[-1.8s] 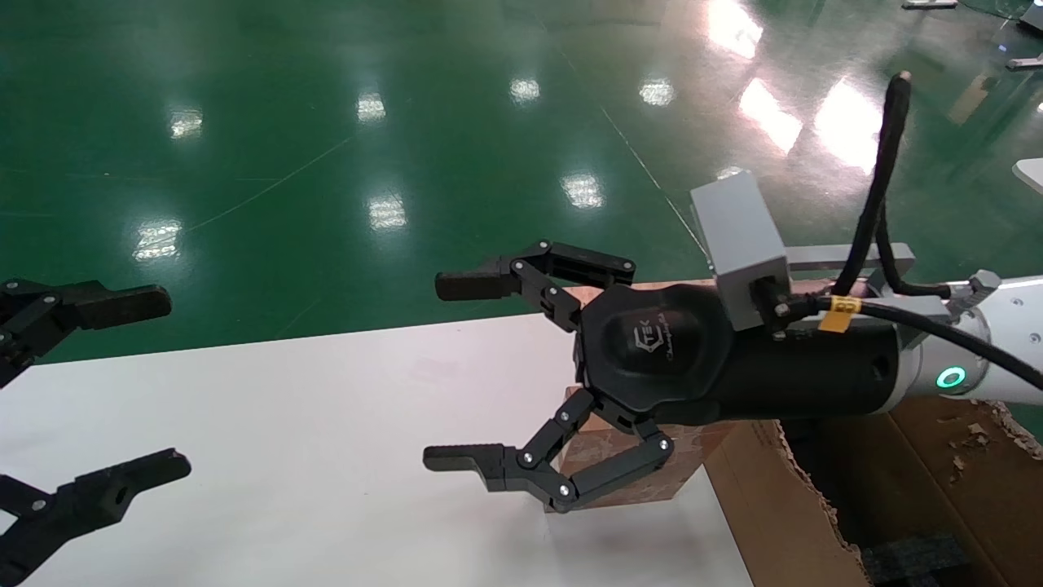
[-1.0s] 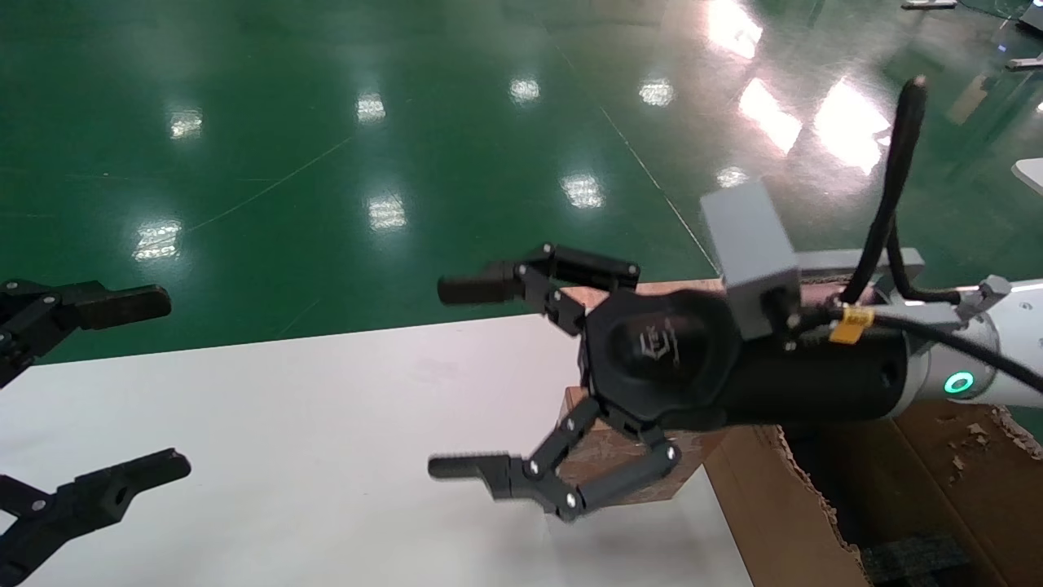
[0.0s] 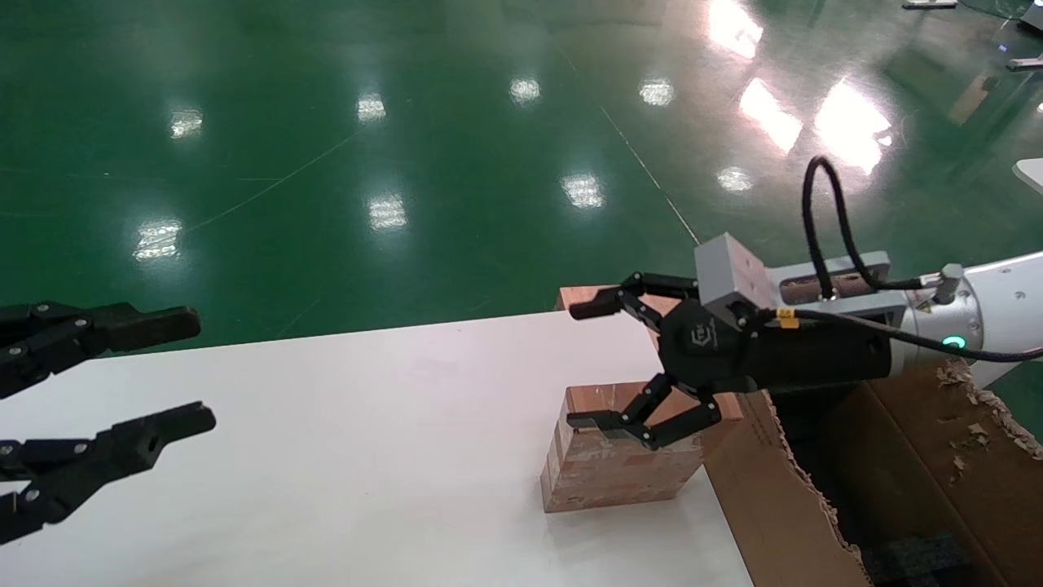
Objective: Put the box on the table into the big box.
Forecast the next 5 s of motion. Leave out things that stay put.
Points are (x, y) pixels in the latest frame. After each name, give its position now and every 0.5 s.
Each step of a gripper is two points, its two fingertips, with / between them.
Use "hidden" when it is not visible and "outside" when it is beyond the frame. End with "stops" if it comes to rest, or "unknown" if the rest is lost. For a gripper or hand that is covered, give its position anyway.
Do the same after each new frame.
small taped cardboard box: (629, 444) (629, 444) (629, 444) (629, 444) (629, 444) (629, 444) (628, 445) (668, 306) (825, 286) (970, 312) (963, 365)
left gripper: (197, 324)/(212, 416) (209, 351)/(214, 380) (209, 360)/(212, 369) (209, 356)/(213, 374) (207, 347)/(214, 385) (194, 322)/(210, 420) (175, 306)/(194, 452) (167, 302)/(187, 462) stops
right gripper: (572, 311)/(569, 419) (618, 352)/(619, 453) (644, 364)/(649, 460) (638, 361)/(644, 454) (633, 360)/(640, 449) (627, 370)/(633, 444) (630, 384)/(622, 437) (708, 225)/(677, 280) (870, 221)/(837, 260) (1015, 267)/(984, 287) (1022, 314)/(988, 331)

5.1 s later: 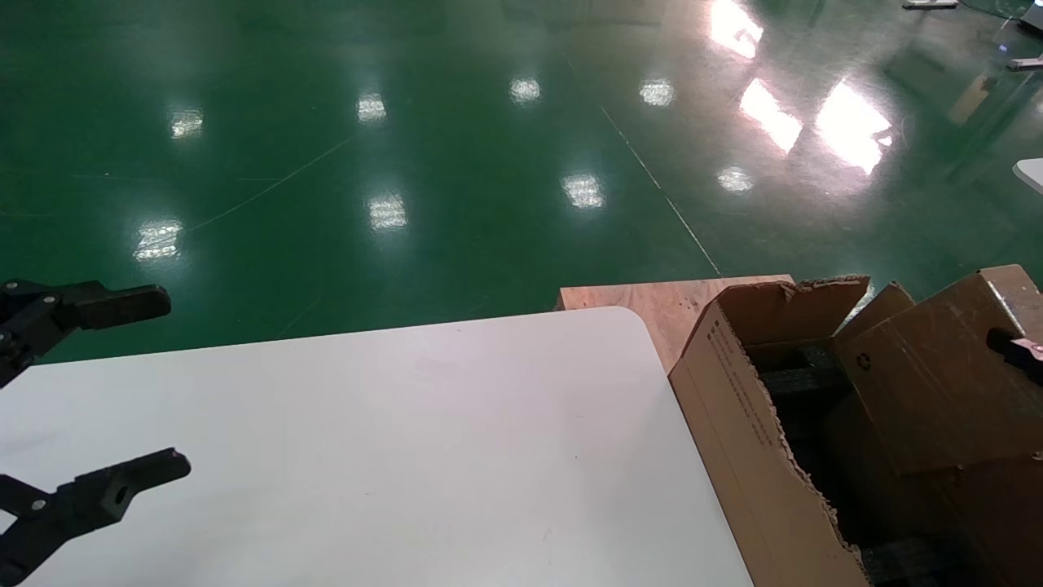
small taped cardboard box: (962, 375) (971, 409) (965, 416) (958, 429) (949, 440) (940, 438) (929, 444) (927, 455) (929, 458) (914, 463) (854, 474)
right gripper: (1023, 323)/(989, 339) (1040, 359)/(1007, 375) (1032, 365)/(998, 380) (1022, 378)/(988, 391) (1007, 392)/(973, 402) (988, 388)/(953, 399) (968, 391)/(932, 404) (957, 408)/(921, 421) (958, 416)/(921, 429) (968, 421)/(917, 436) (948, 399)/(887, 421)

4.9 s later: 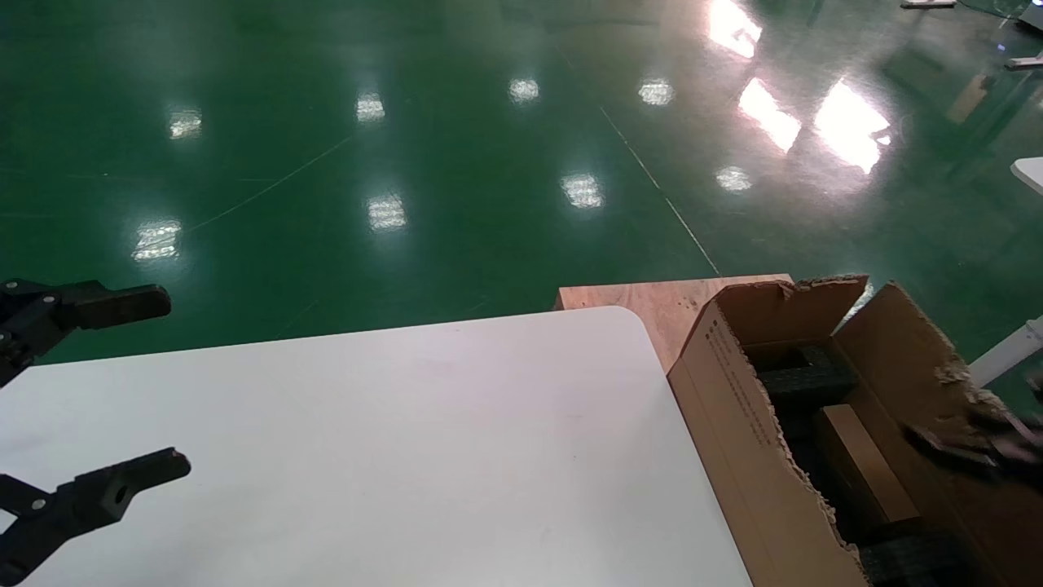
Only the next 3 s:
right gripper: (968, 416)/(906, 434) (869, 332)/(811, 371) (770, 248)/(715, 308) (688, 216)/(644, 294) (592, 210)/(561, 311) (485, 237)/(465, 368) (438, 270)/(423, 429)

